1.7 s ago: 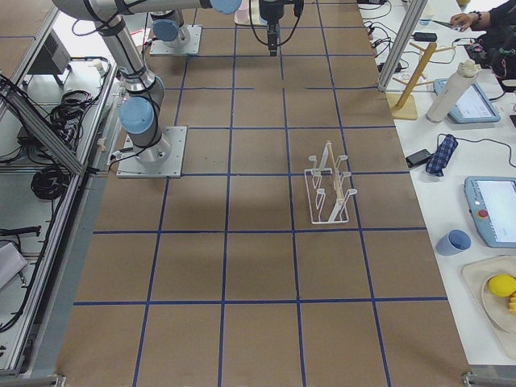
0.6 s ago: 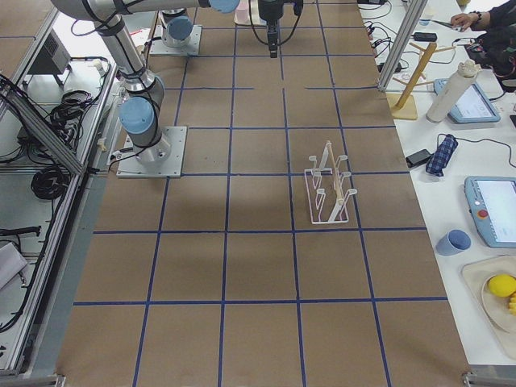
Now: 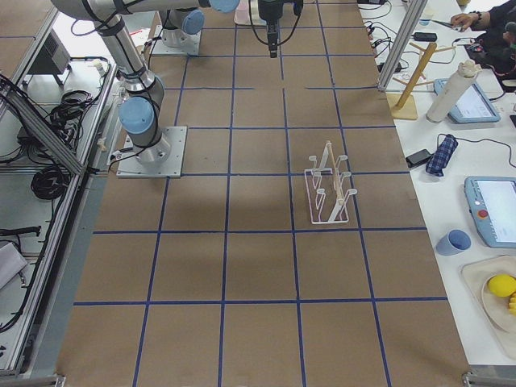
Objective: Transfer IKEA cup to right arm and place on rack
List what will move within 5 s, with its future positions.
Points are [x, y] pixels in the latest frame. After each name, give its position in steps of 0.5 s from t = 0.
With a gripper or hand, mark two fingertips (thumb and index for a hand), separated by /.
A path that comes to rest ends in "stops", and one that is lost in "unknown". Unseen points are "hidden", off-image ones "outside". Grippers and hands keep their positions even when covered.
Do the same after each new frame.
robot's left gripper: outside outside outside outside outside outside outside outside outside outside [259, 4]/[260, 3]
robot's right gripper: [274, 42]/[274, 58] [273, 42]/[274, 58] [273, 42]/[273, 58] [273, 42]/[273, 58] [273, 42]/[273, 58] [273, 42]/[273, 58] [272, 41]/[272, 58] [268, 38]/[266, 58] [261, 23]/[252, 47] outside/[250, 24] outside/[254, 16]

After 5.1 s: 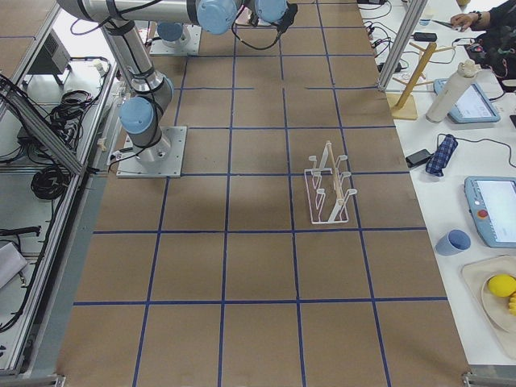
robot's right gripper: outside/[255, 16] outside/[258, 17] outside/[259, 19] outside/[259, 18] outside/[253, 16] outside/[250, 12] outside/[249, 10] stops

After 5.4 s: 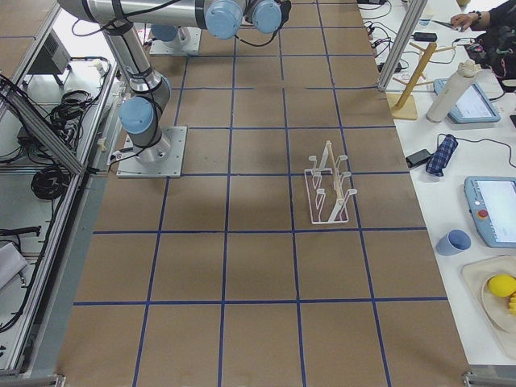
pale grey cup: hidden hidden hidden hidden hidden [272, 77] [284, 101] [295, 125] [305, 142] [312, 151] [314, 156]
robot's left gripper: [248, 2]/[249, 0] [247, 6]/outside [248, 5]/outside [250, 13]/outside [252, 27]/[260, 15] [265, 21]/[271, 21] outside outside outside stops
robot's right gripper: outside/[251, 5] outside/[251, 5] outside/[255, 7] [271, 0]/[263, 18] [268, 30]/[263, 47] [277, 66]/[274, 81] [293, 95]/[291, 107] [305, 118]/[301, 130] [311, 132]/[307, 145] [316, 139]/[313, 151] [316, 143]/[313, 156]

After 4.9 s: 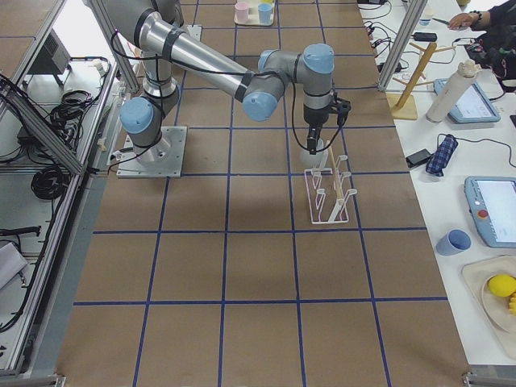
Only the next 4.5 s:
pale grey cup: [314, 155] [313, 159] [312, 164] stops
human hand: [451, 22]/[447, 26] [456, 16]/[451, 19] [461, 10]/[456, 12] [464, 5]/[460, 7] stops
robot's right gripper: [317, 142]/[313, 155] [316, 146]/[313, 159] [322, 144]/[317, 161] [319, 130]/[314, 148] [296, 100]/[291, 118] [281, 68]/[280, 84] [281, 47]/[284, 61] [275, 36]/[279, 50] [278, 34]/[279, 51] [280, 34]/[280, 51]

